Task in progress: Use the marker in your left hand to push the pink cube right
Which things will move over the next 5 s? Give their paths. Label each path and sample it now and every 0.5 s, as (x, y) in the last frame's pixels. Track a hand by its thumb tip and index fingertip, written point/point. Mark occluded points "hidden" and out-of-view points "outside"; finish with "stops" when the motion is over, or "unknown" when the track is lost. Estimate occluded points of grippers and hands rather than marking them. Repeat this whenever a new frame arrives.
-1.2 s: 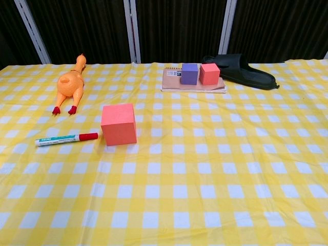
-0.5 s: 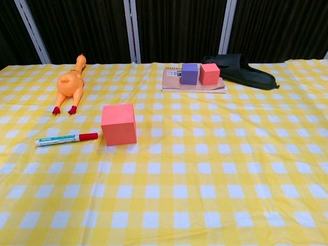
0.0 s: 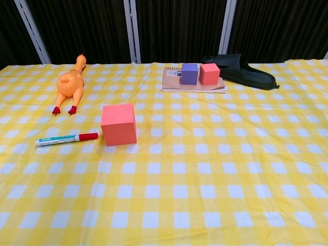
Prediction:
white marker with red cap: (67, 139) (67, 139) (67, 139) (67, 138) (65, 132) (59, 122) (63, 124) (95, 128) (116, 127) (113, 126) (136, 130)
large pink cube: (119, 124) (119, 124) (119, 124) (119, 124) (119, 124) (119, 124) (121, 124) (137, 125) (160, 127) (162, 127) (179, 129)
left robot hand: outside (30, 134)/(34, 116) (48, 139)/(50, 127) (54, 142)/(55, 132) (51, 136)/(53, 129) (44, 125)/(47, 119) (49, 128)/(51, 122) (80, 131)/(82, 126) (101, 130)/(103, 124) (98, 128)/(100, 123) (119, 131)/(121, 125)

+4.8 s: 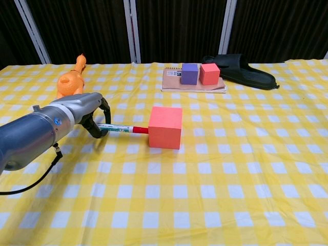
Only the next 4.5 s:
white marker with red cap: (122, 129) (155, 132) (181, 136) (174, 135) (186, 133) (202, 131) (178, 121) (104, 117) (57, 126) (56, 141)
large pink cube: (166, 128) (200, 131) (224, 133) (226, 133) (234, 132) (247, 132) (250, 132) stops
left robot hand: (107, 131)/(109, 125) (138, 132)/(140, 126) (162, 136)/(163, 130) (156, 136)/(157, 130) (167, 136)/(167, 129) (183, 133)/(183, 127) (160, 123)/(161, 117) (88, 118)/(90, 112) (40, 128)/(44, 122) (30, 140)/(40, 113)

